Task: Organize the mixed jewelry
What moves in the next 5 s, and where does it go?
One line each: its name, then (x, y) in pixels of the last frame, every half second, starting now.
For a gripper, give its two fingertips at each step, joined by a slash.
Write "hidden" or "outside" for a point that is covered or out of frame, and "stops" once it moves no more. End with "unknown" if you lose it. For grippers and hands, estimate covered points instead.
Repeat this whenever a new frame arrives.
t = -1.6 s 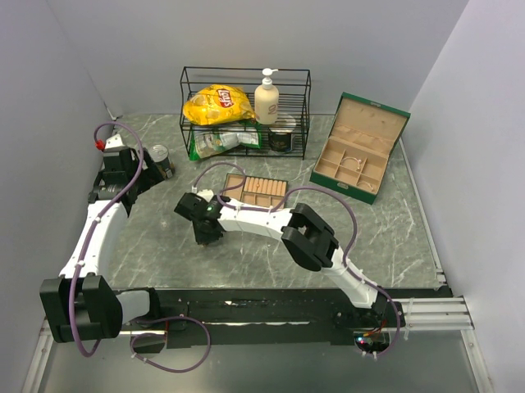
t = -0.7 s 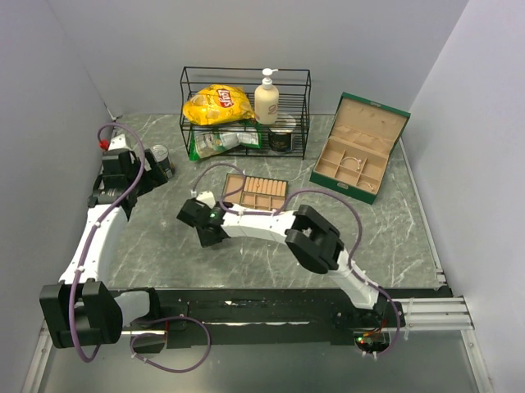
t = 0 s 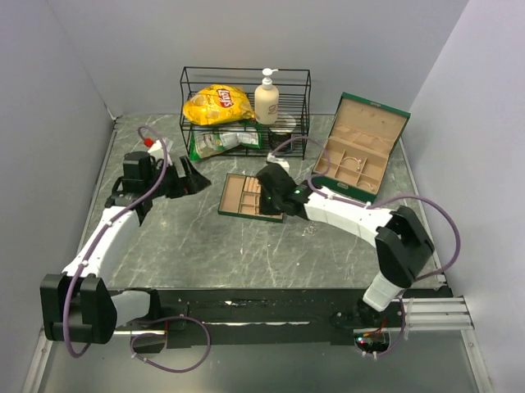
robot's left gripper: (191, 186)/(210, 182) (222, 195)/(236, 192) (241, 204)/(248, 202) (246, 207)/(252, 205) (248, 208)/(252, 207) stops

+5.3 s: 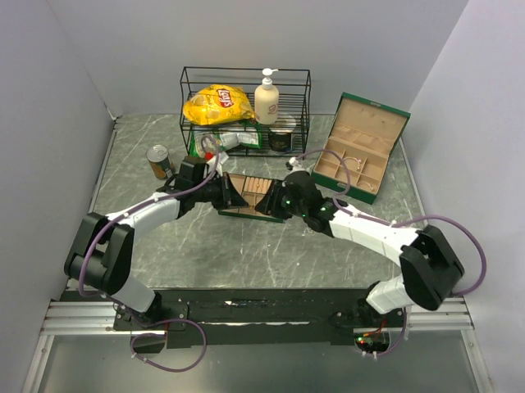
robot's left gripper: (248, 205)/(248, 205) (247, 198)/(247, 198) (250, 199)/(250, 199) (253, 201)/(253, 201) (253, 200)/(253, 200) (253, 200)/(253, 200) (254, 200)/(254, 200) (255, 200)/(255, 200) (249, 198)/(256, 198) (224, 180)/(243, 180) (189, 180)/(215, 182)
robot's right gripper: (256, 207)/(264, 209) (261, 202)/(267, 203) (254, 196)/(257, 198) (251, 200)/(255, 202) (252, 199)/(254, 200) (253, 199)/(254, 199) (254, 200)/(255, 200) (256, 200)/(256, 200) (259, 199)/(260, 199) (265, 192)/(265, 192) (269, 187)/(270, 187)

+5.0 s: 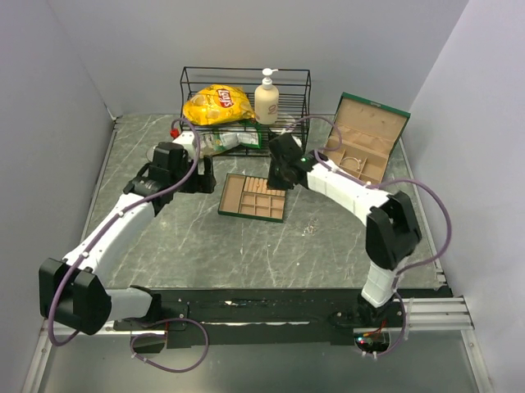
robot's left gripper: (189, 180)/(215, 182) (182, 189)/(209, 191) (182, 192)/(209, 193) (183, 193)/(209, 195) (183, 194)/(210, 196) stops
robot's right gripper: (269, 187)/(270, 187) (274, 186)/(274, 186) (280, 187)/(281, 187) (282, 187)/(283, 188) (280, 186)/(280, 186) (279, 187)/(279, 187) (279, 188)/(280, 188) (279, 188)/(279, 188) (276, 188)/(281, 188) (275, 186)/(282, 186) (277, 182)/(277, 182)

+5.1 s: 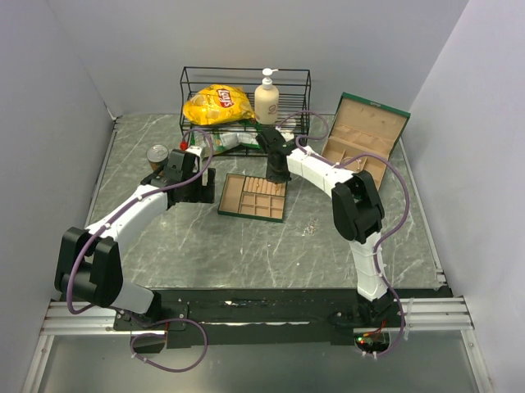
green jewelry tray with tan compartments: (253, 197) (253, 197) (253, 197) (253, 197) (253, 197) (249, 196) (231, 191) (221, 189) stops
green jewelry box with lid: (359, 148) (359, 148) (359, 148) (359, 148) (359, 148) (359, 148) (359, 148) (359, 148) (359, 148) (352, 156) (343, 164)
robot's left gripper: (187, 195)/(213, 197) (187, 197)/(213, 199) (187, 198)/(213, 200) (187, 199)/(213, 201) (185, 197)/(211, 199) (170, 184)/(199, 184) stops
robot's right gripper: (277, 182)/(277, 182) (278, 185)/(278, 185) (278, 187)/(278, 187) (278, 186)/(278, 186) (285, 190)/(300, 193) (269, 201)/(283, 206) (241, 194)/(254, 197) (275, 177)/(291, 181) (308, 165)/(324, 169) (311, 167)/(321, 169) (312, 182)/(314, 182)

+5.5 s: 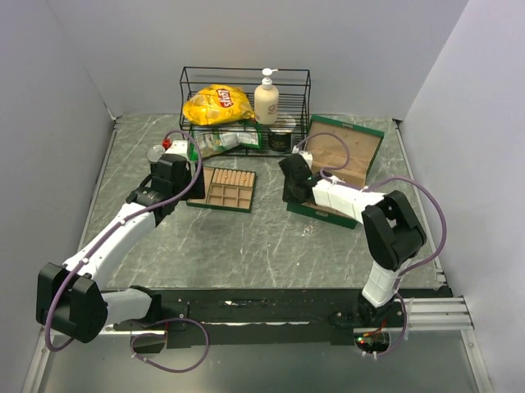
green jewelry box with lid: (336, 171) (318, 174) (301, 182) (286, 190) stops
thin chain necklace: (309, 229) (309, 230) (306, 237) (303, 244) (303, 244) (303, 244) (303, 244) (303, 244) stops
robot's right gripper: (287, 200)/(289, 200) (271, 210)/(273, 210) (252, 228)/(254, 227) (260, 231)/(275, 228) (307, 235)/(319, 237) (308, 251)/(317, 254) (302, 243)/(312, 247) (304, 238)/(310, 241) (312, 240)/(312, 240) (318, 237)/(318, 237) (322, 235)/(322, 235)

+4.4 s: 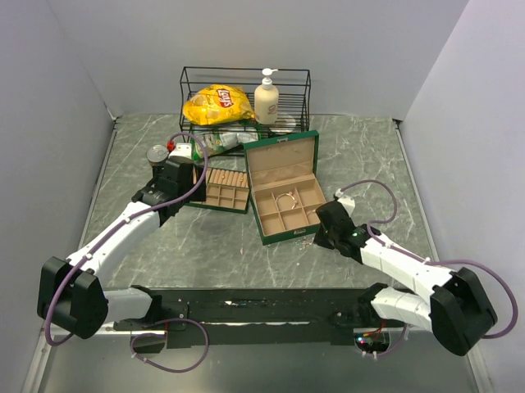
thin chain necklace: (306, 243) (307, 242) (316, 234) (323, 218) (318, 201) (308, 185) (300, 171) (296, 168) (293, 169) (294, 178) hidden
robot's right gripper: (318, 237)/(318, 237) (320, 237)/(320, 237) (326, 219)/(326, 219) (329, 202)/(329, 202) (326, 183)/(326, 183) (312, 164)/(312, 164) (302, 148)/(302, 148) (295, 144)/(295, 144) (298, 143)/(298, 143) (298, 143)/(298, 143) (291, 174)/(296, 174)

